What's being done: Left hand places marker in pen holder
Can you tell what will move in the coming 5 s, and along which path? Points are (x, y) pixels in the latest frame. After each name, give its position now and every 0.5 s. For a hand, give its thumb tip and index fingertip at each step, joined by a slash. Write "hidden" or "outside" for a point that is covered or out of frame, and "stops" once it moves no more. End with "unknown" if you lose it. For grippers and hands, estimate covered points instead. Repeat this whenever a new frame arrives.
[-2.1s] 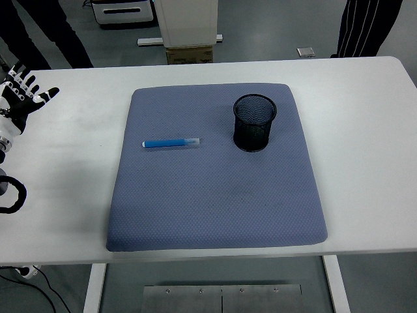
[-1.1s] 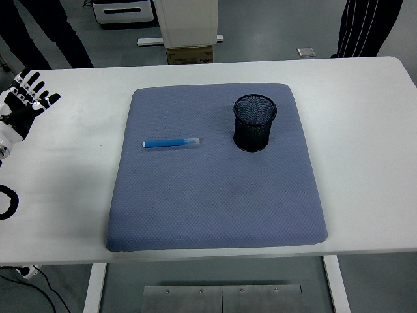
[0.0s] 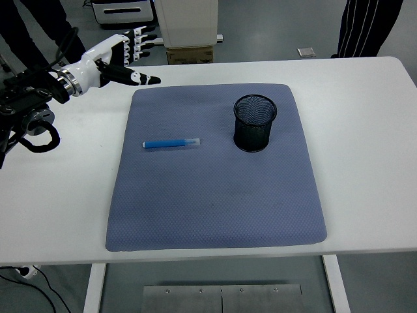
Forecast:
five-fingered robot hand: (160, 81)/(156, 37) (178, 119)/(191, 66) (158, 153)/(183, 108) (162, 160)/(188, 116) (163, 162)/(191, 121) (160, 166)/(193, 127) (163, 164)/(190, 139) (168, 161)/(187, 147) (171, 158)/(184, 151) (172, 155)/(186, 151) (174, 152)/(187, 147)

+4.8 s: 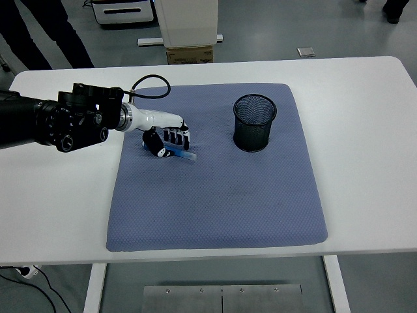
blue marker: (169, 151) (172, 149) (172, 149) (171, 149) (171, 148) (175, 142) (196, 123) (227, 107) (263, 99) (274, 94) (266, 102)
five-fingered robot hand: (173, 154)/(186, 149) (174, 150)/(188, 145) (175, 154)/(190, 148) (175, 155)/(189, 150) (175, 154)/(186, 152) (177, 149)/(188, 147) (199, 128)/(209, 124) (231, 112)/(241, 106) (265, 103)/(275, 95) (275, 97)/(285, 87) (265, 88)/(275, 65)

